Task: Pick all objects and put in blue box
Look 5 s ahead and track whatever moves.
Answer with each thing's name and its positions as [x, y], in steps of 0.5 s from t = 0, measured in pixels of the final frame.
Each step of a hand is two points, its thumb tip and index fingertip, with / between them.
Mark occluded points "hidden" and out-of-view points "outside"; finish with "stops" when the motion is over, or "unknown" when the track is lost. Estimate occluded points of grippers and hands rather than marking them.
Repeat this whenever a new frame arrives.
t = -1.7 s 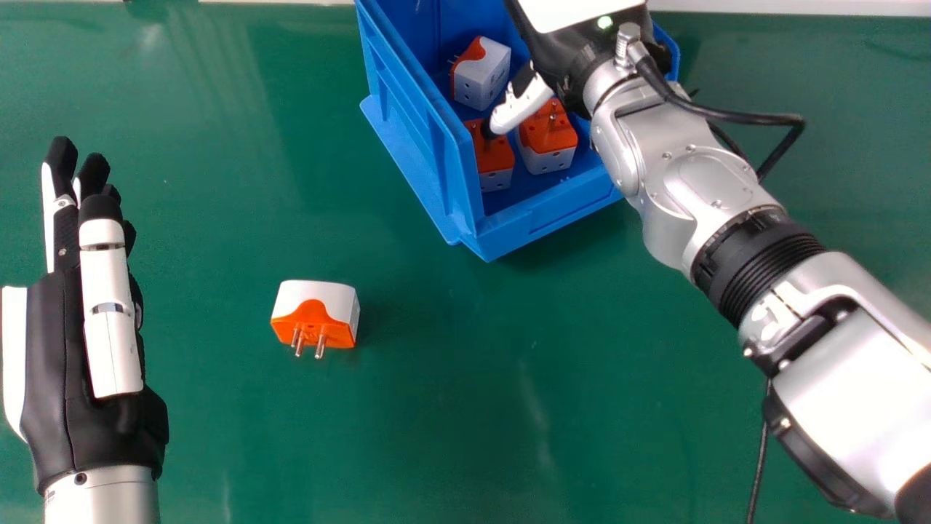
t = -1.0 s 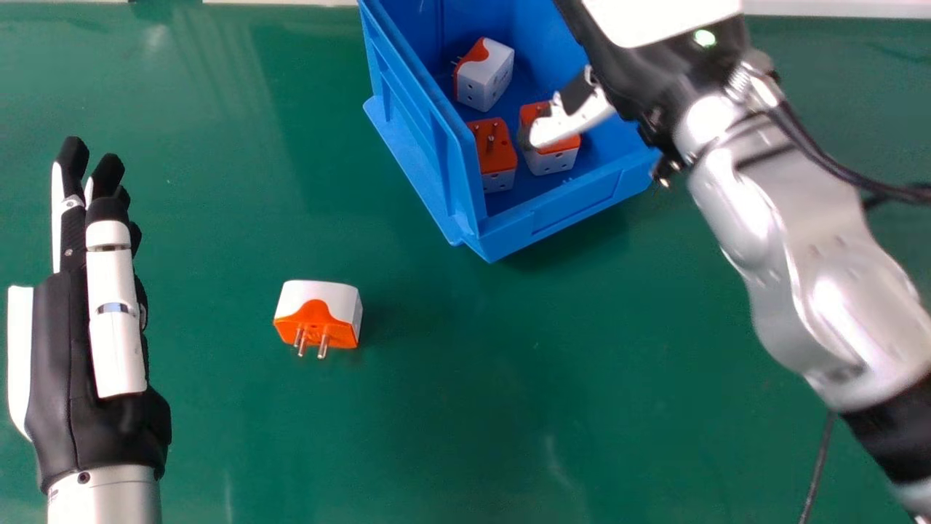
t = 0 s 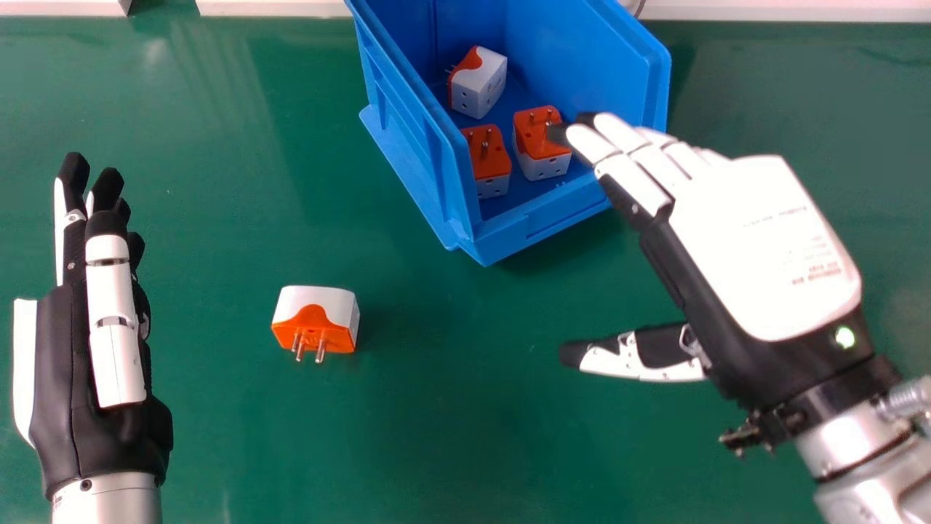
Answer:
right robot hand: [566, 354]/[553, 132] [487, 425]/[451, 230] [409, 497]/[349, 328] [355, 481]/[304, 301] [308, 444]/[272, 242] [292, 466]/[293, 226] [298, 476]/[294, 252] [301, 442]/[287, 239] [307, 419]/[291, 240] [310, 387]/[294, 230] [311, 384]/[295, 238]

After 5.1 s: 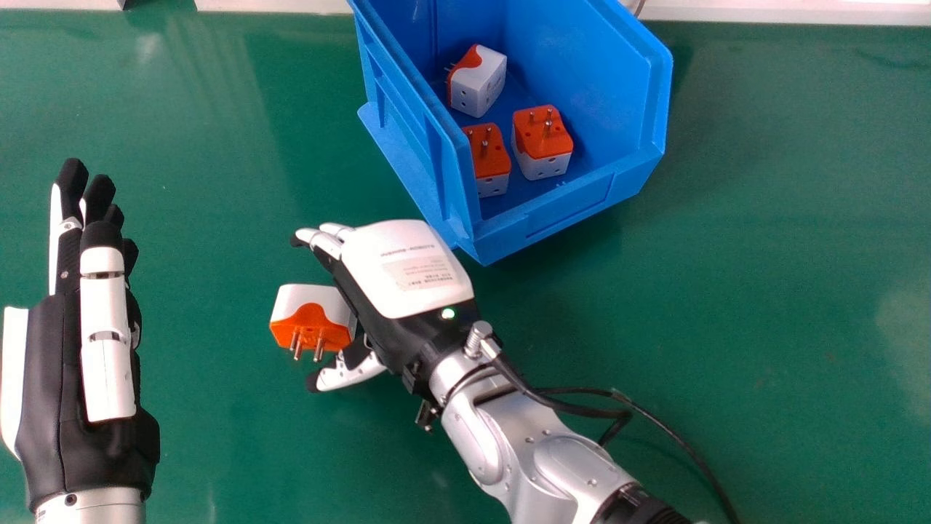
white and orange plug adapter: [314, 317] [314, 317] [314, 317] [315, 320] [317, 332] [314, 339] [310, 341] [295, 344] [290, 347] [298, 349] [297, 350]
right robot hand: [311, 383]/[295, 240] [323, 383]/[304, 248] [328, 383]/[308, 257] [329, 381]/[314, 276] [330, 380]/[318, 296] [329, 381]/[318, 306] [328, 380]/[314, 309] [312, 376]/[299, 303] [296, 369]/[284, 293] [298, 368]/[285, 291] [281, 377]/[285, 293]

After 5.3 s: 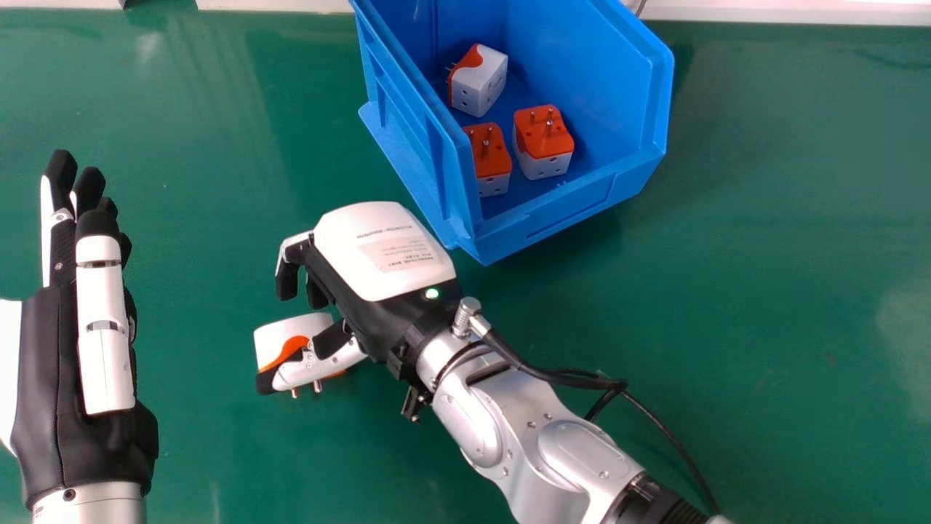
white and orange plug adapter: [297, 351] [297, 351] [297, 351] [297, 351] [297, 351] [299, 353] [304, 355] [309, 351] [303, 343] [295, 333] [316, 342]
right robot hand: [262, 384]/[284, 294] [246, 394]/[265, 247] [262, 425]/[271, 271] [272, 422]/[279, 289] [282, 418]/[287, 307] [296, 413]/[293, 320] [309, 409]/[294, 323] [316, 402]/[298, 319] [308, 395]/[292, 311] [297, 390]/[283, 301] [315, 403]/[302, 308]

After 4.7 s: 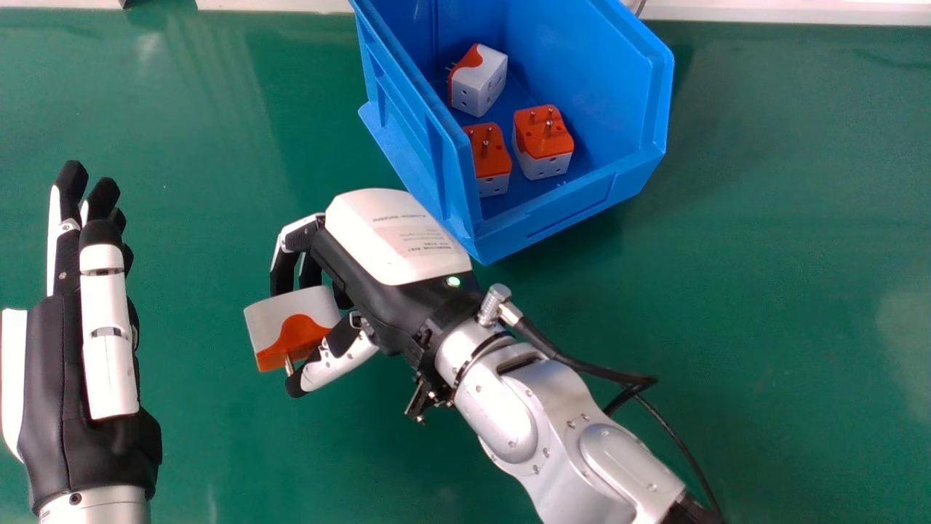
white and orange plug adapter: [294, 329] [331, 351] [387, 351] [498, 293] [565, 203] [541, 136] [499, 113] [493, 95] [490, 93] [499, 102] [515, 127]
left robot hand: [100, 224]/[74, 166] [90, 207]/[57, 149] [83, 194]/[48, 134] [83, 188]/[61, 125] [86, 184]/[66, 117] [94, 188]/[61, 125] [91, 190]/[56, 128] [83, 187]/[57, 120] [84, 190]/[69, 123] [88, 189]/[96, 123] [100, 188]/[119, 127]
right robot hand: [294, 387]/[281, 297] [329, 413]/[317, 315] [382, 416]/[374, 313] [485, 357]/[491, 254] [543, 265]/[562, 164] [515, 194]/[543, 97] [472, 164]/[498, 76] [471, 145]/[494, 62] [468, 142]/[492, 59] [475, 143]/[499, 54] [482, 137]/[511, 16]

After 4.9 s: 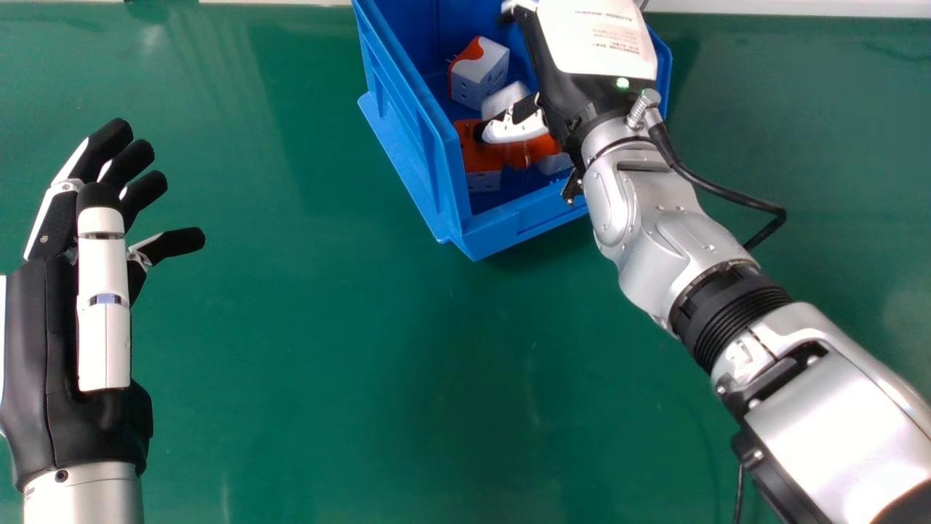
white and orange plug adapter: [515, 124] [514, 138] [514, 152] [514, 166] stops
left robot hand: [99, 188]/[119, 127] [102, 189]/[117, 129] [106, 191]/[114, 131] [109, 192]/[112, 132] [121, 209]/[106, 147] [132, 226]/[100, 162] [157, 243]/[124, 176] [239, 194]/[209, 132] [220, 186]/[191, 121] [199, 220]/[169, 156] [177, 253]/[147, 191]
right robot hand: [479, 134]/[505, 17] [493, 148]/[534, 12] [508, 163]/[564, 6] [522, 178]/[594, 0] [627, 215]/[667, 95] [732, 253]/[740, 191] [756, 245]/[745, 179] [781, 240]/[765, 183] [756, 211]/[756, 156] [777, 197]/[786, 143] [797, 183]/[815, 131]

